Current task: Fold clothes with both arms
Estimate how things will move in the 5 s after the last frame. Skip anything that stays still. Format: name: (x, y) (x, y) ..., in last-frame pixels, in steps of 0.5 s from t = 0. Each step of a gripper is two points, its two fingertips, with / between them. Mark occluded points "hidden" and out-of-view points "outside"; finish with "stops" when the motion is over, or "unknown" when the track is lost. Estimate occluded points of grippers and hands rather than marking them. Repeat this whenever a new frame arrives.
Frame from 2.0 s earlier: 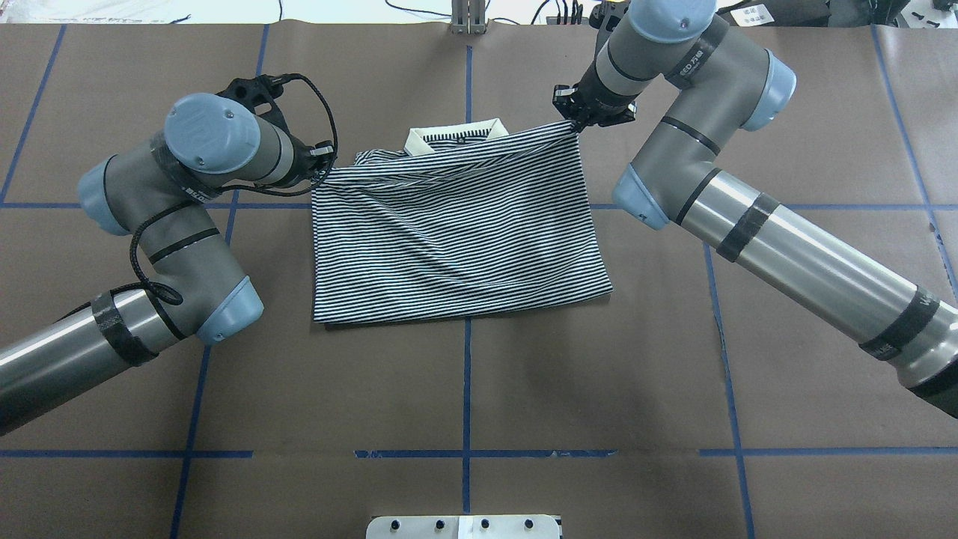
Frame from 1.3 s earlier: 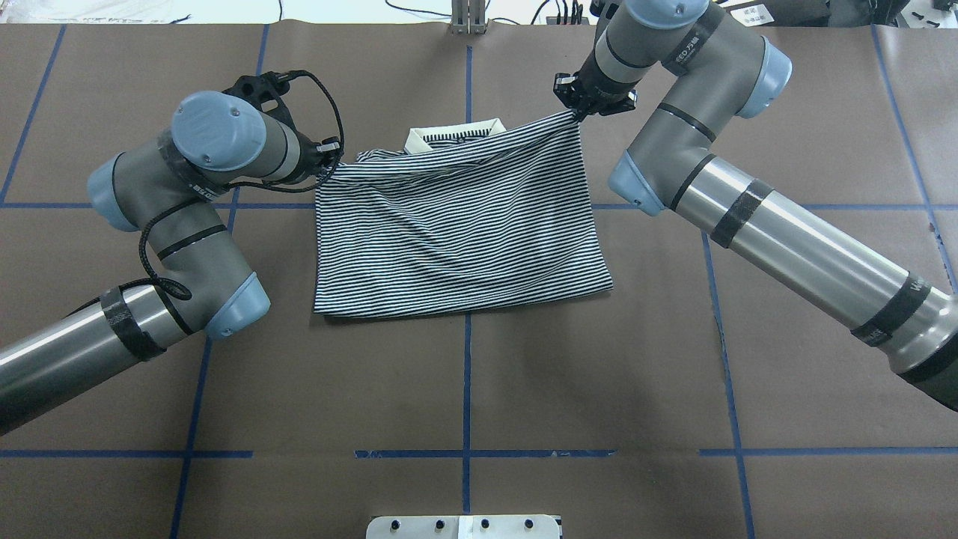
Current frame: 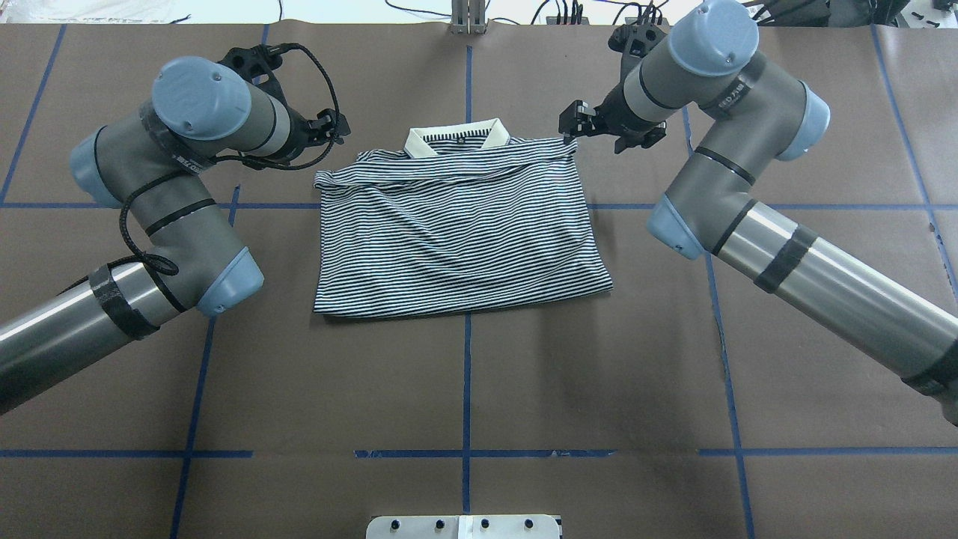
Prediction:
striped shirt with cream collar: (458, 229) (458, 229) (458, 229) (458, 229) (477, 247) (528, 297) (566, 347) (587, 400) (593, 413) stops
robot's left gripper: (292, 158)/(340, 140) (293, 156)/(344, 136) (293, 154)/(344, 133) (292, 154)/(344, 133) (293, 153)/(345, 133) (295, 152)/(347, 131) (293, 156)/(345, 135) (295, 157)/(348, 136) (318, 205)/(372, 183) (384, 356)/(434, 327) (399, 404)/(444, 373)
robot's right gripper: (573, 153)/(621, 161) (590, 250)/(640, 254) (576, 277)/(623, 278) (591, 280)/(601, 280) (604, 287)/(605, 287) (663, 373)/(664, 373) (700, 507)/(702, 507) outside (631, 527)/(682, 525) (591, 382)/(649, 392) (584, 339)/(642, 352)

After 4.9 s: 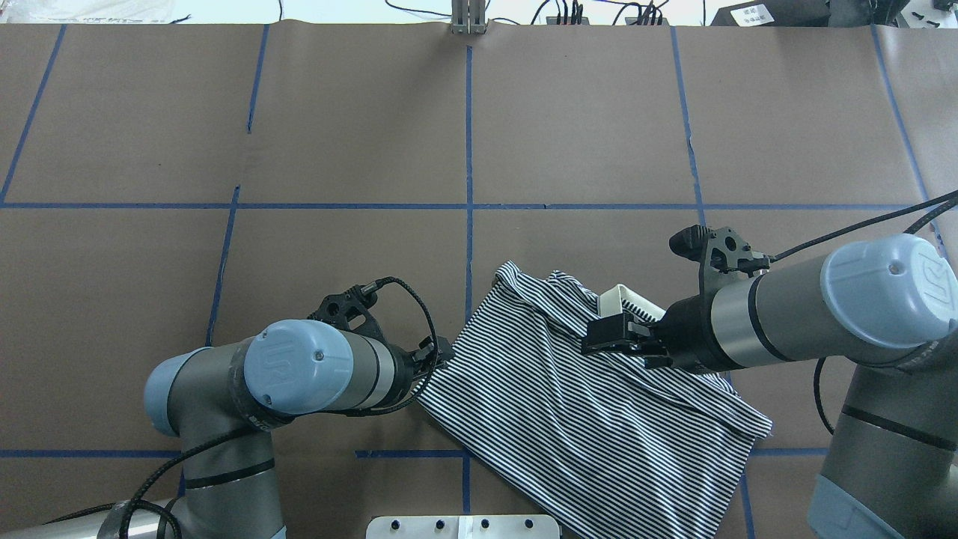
striped shirt with cream collar: (593, 413) (593, 413) (594, 413) (595, 413) (595, 404) (556, 365) (510, 323) (473, 286) (459, 263) (451, 249) (451, 249)
robot's left gripper: (397, 399)/(444, 369) (404, 401)/(445, 373) (413, 399)/(447, 375) (425, 387)/(438, 378) (427, 356)/(428, 355) (392, 282)/(394, 281) (378, 206)/(379, 205) (387, 133)/(389, 133) (389, 102)/(392, 101) (350, 88)/(396, 77) (301, 111)/(355, 100)
robot's right gripper: (584, 342)/(642, 355) (582, 338)/(640, 351) (583, 337)/(640, 350) (583, 337)/(641, 350) (584, 335)/(641, 349) (584, 332)/(642, 347) (587, 324)/(644, 339) (585, 319)/(642, 334) (571, 311)/(628, 326) (573, 307)/(631, 317) (538, 294)/(600, 295)

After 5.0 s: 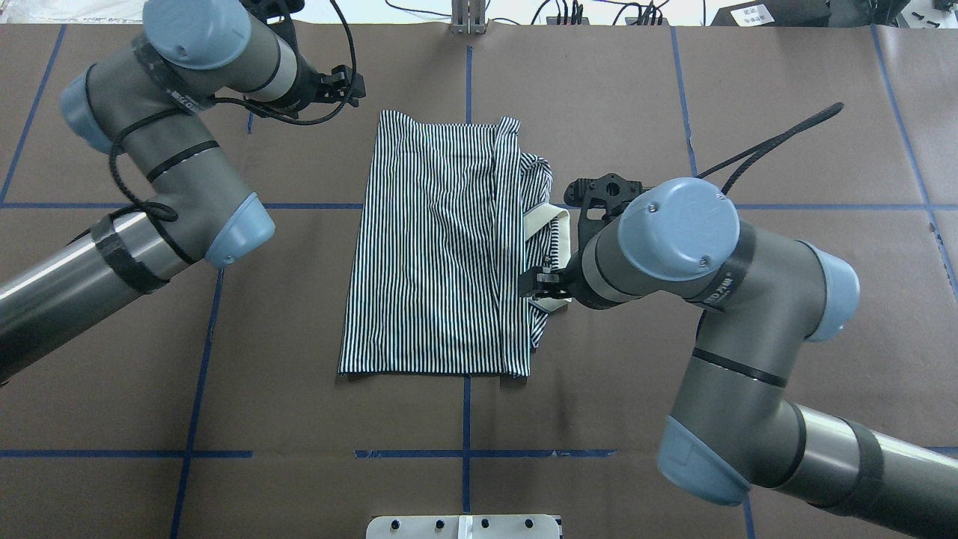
robot's left gripper: (299, 112)/(353, 102) (260, 149)/(323, 143) (262, 163)/(325, 158) stops
robot's right gripper: (537, 294)/(598, 295) (488, 312)/(547, 309) (479, 325)/(535, 317) (491, 338)/(546, 328) (500, 343)/(553, 331) (510, 346)/(563, 333) (522, 346)/(575, 332) (546, 337)/(600, 323) (593, 329)/(649, 312) (546, 304)/(601, 285) (503, 278)/(555, 258)

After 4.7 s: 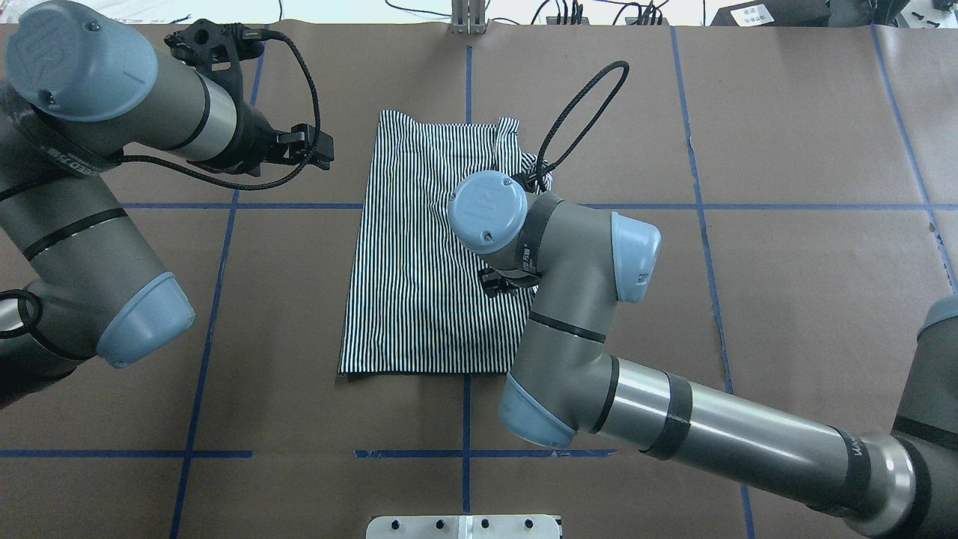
robot's right gripper: (517, 288)/(570, 269) (503, 272)/(553, 252) (511, 270)/(561, 251) (528, 263)/(577, 245) (579, 239)/(629, 217) (577, 201)/(628, 178) (524, 171)/(573, 150) (500, 180)/(548, 160) (503, 195)/(550, 174) (529, 188)/(575, 166) (596, 159)/(643, 132)

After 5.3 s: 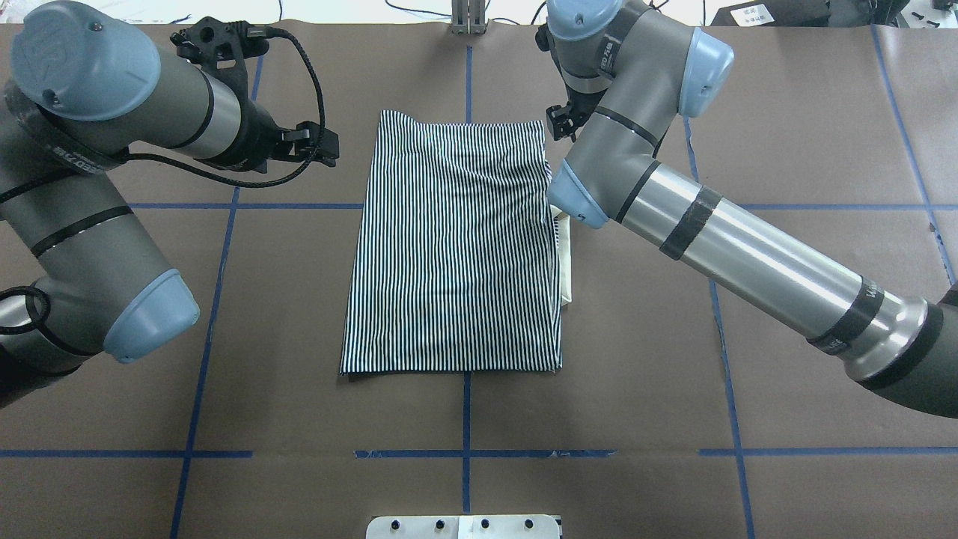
robot's left gripper: (268, 165)/(331, 160) (261, 185)/(322, 174) (291, 279)/(346, 249) (322, 356)/(372, 323) (325, 364)/(370, 335) (329, 368)/(371, 341) (336, 366)/(371, 343) (339, 367)/(371, 346) (337, 367)/(370, 346) (339, 366)/(368, 348) (363, 356)/(364, 355)
robot's right gripper: (575, 137)/(624, 111) (525, 143)/(580, 127) (522, 206)/(583, 201) (508, 235)/(570, 237) stops

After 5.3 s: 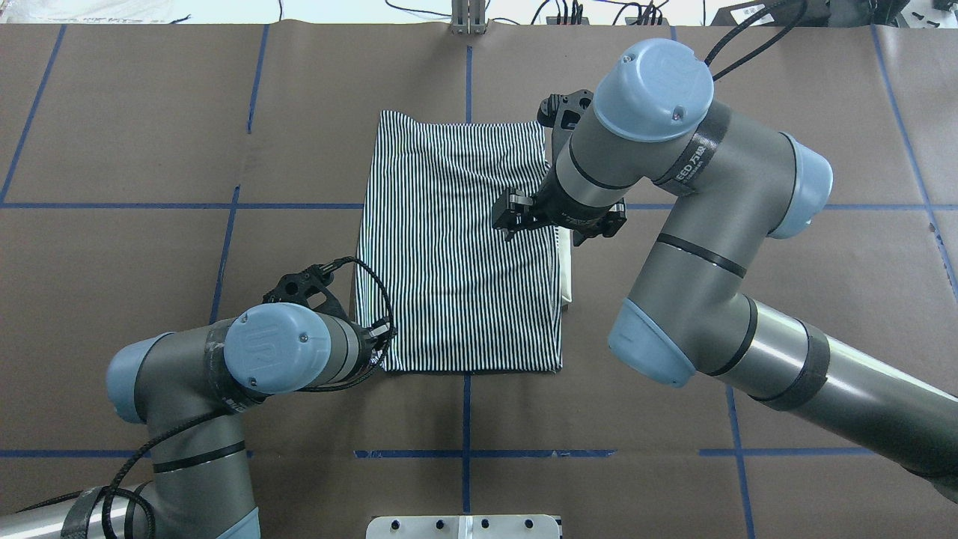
robot's right gripper: (509, 235)/(571, 239) (494, 257)/(556, 276) (478, 299)/(533, 333) (488, 310)/(537, 346) (497, 297)/(548, 326) (479, 293)/(521, 331) (487, 304)/(526, 343) (490, 310)/(530, 349) stops

